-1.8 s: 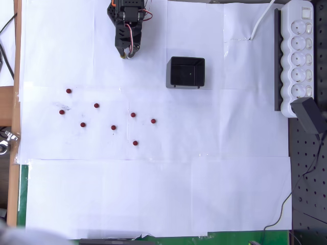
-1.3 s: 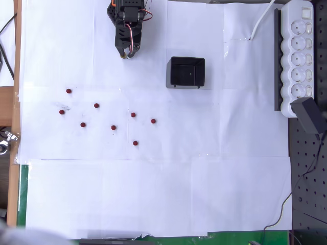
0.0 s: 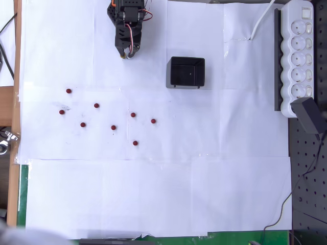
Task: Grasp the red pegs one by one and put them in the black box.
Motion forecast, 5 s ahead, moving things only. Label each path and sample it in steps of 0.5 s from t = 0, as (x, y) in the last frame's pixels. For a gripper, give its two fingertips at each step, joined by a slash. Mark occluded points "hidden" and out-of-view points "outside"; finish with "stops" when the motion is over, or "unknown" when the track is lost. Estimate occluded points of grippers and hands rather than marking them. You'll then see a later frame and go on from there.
black robot gripper: (124, 57)/(129, 57) (124, 61)/(129, 61) (124, 68)/(131, 68) (129, 80)/(138, 79) (136, 91)/(145, 90) (142, 103)/(152, 101) (145, 113)/(157, 110) (148, 120)/(160, 117) (150, 122)/(162, 119) (151, 121)/(161, 119) (151, 118)/(159, 117)

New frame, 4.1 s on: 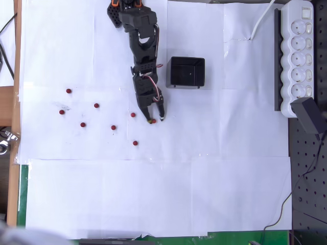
red peg: (153, 121) (154, 119) (154, 116) (174, 93) (193, 73) (191, 78) hidden hidden (183, 75) stops
black robot gripper: (151, 122)/(162, 120) (151, 120)/(160, 118) (151, 117)/(159, 116) (170, 93)/(177, 92) (188, 73)/(196, 73) (185, 77)/(195, 77) (184, 84)/(199, 82) (161, 94)/(175, 93) (137, 104)/(151, 103) (128, 110)/(141, 110) (128, 114)/(141, 114)

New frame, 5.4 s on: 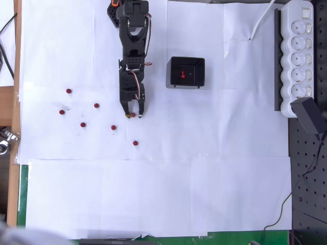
red peg: (183, 75) (183, 75) (183, 75) (183, 75) hidden (183, 75) hidden hidden (179, 83) (175, 76) hidden
red peg: (133, 115) (133, 115) (132, 115) (141, 106) (174, 82) (186, 74) hidden hidden hidden hidden hidden
black robot gripper: (129, 117)/(140, 117) (129, 117)/(137, 116) (128, 116)/(136, 116) (137, 107)/(145, 107) (169, 82)/(178, 82) (181, 74)/(190, 74) (179, 78)/(191, 77) (174, 84)/(190, 82) (128, 92)/(145, 93) (111, 96)/(127, 100) (100, 98)/(114, 103)

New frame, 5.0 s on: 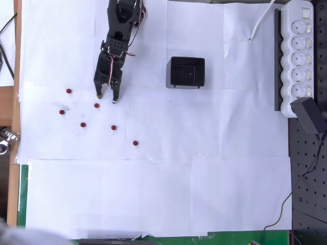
red peg: (96, 106) (96, 106) (96, 106) (96, 106) (96, 106) (95, 105) (114, 95) (134, 85) (167, 78) (188, 75) hidden
black robot gripper: (100, 98)/(114, 103) (94, 101)/(108, 107) (92, 104)/(106, 109) (92, 106)/(106, 110) (91, 105)/(104, 109) (91, 104)/(98, 107) (110, 94)/(117, 96) (130, 84)/(138, 85) (163, 78)/(172, 78) (181, 75)/(192, 76) (175, 77)/(192, 78)

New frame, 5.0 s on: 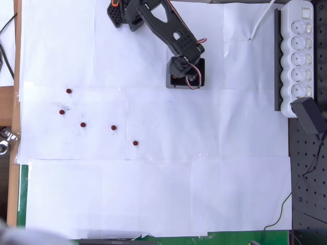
red peg: (68, 91) (68, 91) (68, 91) (68, 91) (68, 91) (68, 91) (68, 91) (68, 91) (68, 91) (81, 88) (152, 78)
black robot gripper: (175, 77)/(192, 78) (140, 84)/(157, 87) (94, 80)/(108, 88) (84, 80)/(96, 89) (76, 83)/(88, 91) (70, 86)/(81, 95) (67, 88)/(77, 97) (66, 89)/(74, 97) (66, 89)/(71, 93) (78, 87)/(85, 90) (148, 78)/(156, 78)

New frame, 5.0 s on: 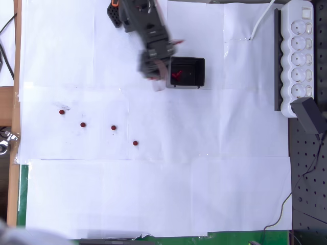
red peg: (152, 78) (175, 76) hidden (180, 76) stops
black robot gripper: (148, 78)/(156, 78) (170, 75)/(179, 76) (178, 74)/(193, 76) (158, 85)/(176, 88) (143, 96)/(160, 99) (134, 106)/(150, 108) (124, 116)/(140, 117) (129, 125)/(145, 125) (130, 128)/(146, 127) (130, 137)/(146, 137) (130, 142)/(146, 142)

